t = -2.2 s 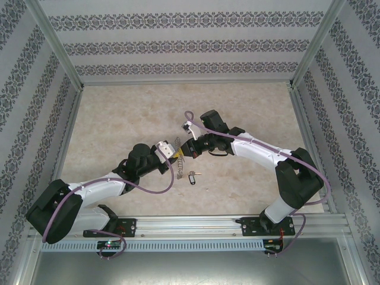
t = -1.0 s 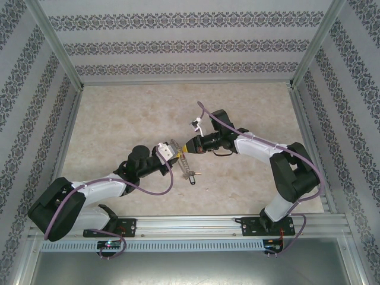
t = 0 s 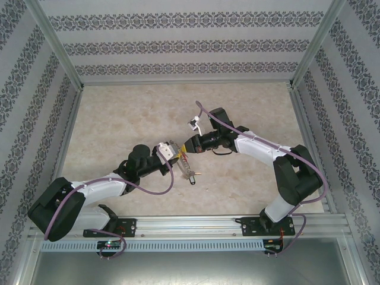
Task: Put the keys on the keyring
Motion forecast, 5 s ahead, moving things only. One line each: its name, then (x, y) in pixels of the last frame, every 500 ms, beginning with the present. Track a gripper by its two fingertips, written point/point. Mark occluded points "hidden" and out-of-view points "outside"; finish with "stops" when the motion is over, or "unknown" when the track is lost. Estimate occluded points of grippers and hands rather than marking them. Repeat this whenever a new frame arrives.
metal ring plate with keyrings: (181, 159) (181, 159) (180, 159) (180, 159) (181, 156) (183, 153) (193, 155) (204, 158) (211, 161) (214, 162) (217, 162)
key with red tag: (184, 155) (183, 156) (183, 155) (182, 154) (185, 151) (188, 147) (201, 153) (216, 161) (223, 170) (227, 171) (230, 172)
robot's left gripper: (180, 153)/(180, 153) (180, 154)/(180, 154) (180, 153)/(180, 153) (179, 153)/(179, 153) (179, 153)/(179, 153) (175, 146)/(179, 152) (174, 145)/(179, 152) (180, 141)/(185, 146) (177, 137)/(184, 141) (178, 138)/(187, 141) (196, 143)/(203, 145)
robot's right gripper: (182, 150)/(182, 150) (183, 150)/(183, 150) (184, 151)/(184, 151) (182, 150)/(182, 150) (181, 150)/(181, 150) (183, 142)/(183, 142) (207, 139)/(207, 139) (219, 155)/(219, 155) (226, 162)/(226, 162) (233, 162)/(238, 164) (233, 157)/(238, 160)

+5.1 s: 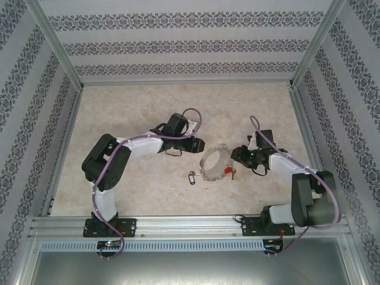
metal ring plate with keyrings: (217, 162) (216, 162) (214, 162) (214, 154) (213, 141) (212, 134) (204, 125) (197, 124) (193, 123) (190, 121) (187, 126)
key with red tag: (230, 172) (230, 172) (230, 171) (226, 164) (221, 154) (219, 151) (208, 140) (202, 137) (199, 135) (197, 134) (195, 138)
robot's left gripper: (197, 146)/(204, 147) (201, 154)/(208, 154) (204, 154)/(210, 155) (204, 151)/(210, 152) (194, 120)/(203, 123) (204, 128)/(205, 128) (197, 120)/(197, 120) (189, 121)/(189, 122) (188, 119)/(188, 119) (186, 116)/(186, 116) (182, 122)/(182, 122)
robot's right gripper: (232, 156)/(237, 159) (229, 158)/(233, 161) (225, 156)/(227, 158) (226, 150)/(227, 151) (229, 133)/(229, 133) (226, 128)/(227, 128) (230, 125)/(235, 125) (214, 143)/(216, 141) (206, 147)/(208, 144) (203, 145)/(205, 142) (195, 146)/(196, 143)

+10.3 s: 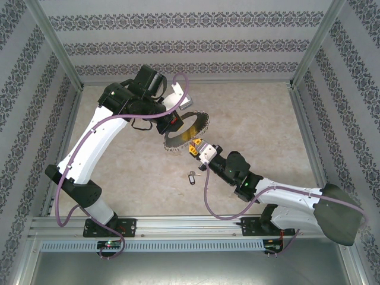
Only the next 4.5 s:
metal ring plate with keyrings: (186, 131) (186, 131) (185, 131) (179, 132) (172, 138) (169, 143) (167, 148) (170, 155) (173, 162) (176, 164)
key with red tag: (193, 142) (193, 142) (192, 142) (190, 145) (185, 149) hidden hidden hidden hidden hidden
robot's left gripper: (183, 125)/(183, 125) (183, 125)/(183, 125) (183, 125)/(183, 125) (174, 124)/(175, 125) (165, 131)/(169, 132) (154, 146)/(162, 145) (143, 144)/(153, 144) (148, 141)/(155, 146) (166, 154)/(168, 159) (170, 154)/(171, 159)
robot's right gripper: (190, 145)/(193, 141) (189, 143)/(191, 141) (190, 141)/(190, 141) (190, 144)/(190, 143) (185, 145)/(185, 145) (175, 139)/(176, 139) (172, 140)/(173, 140) (170, 153)/(170, 153) (173, 155)/(173, 155) (174, 157)/(174, 157)

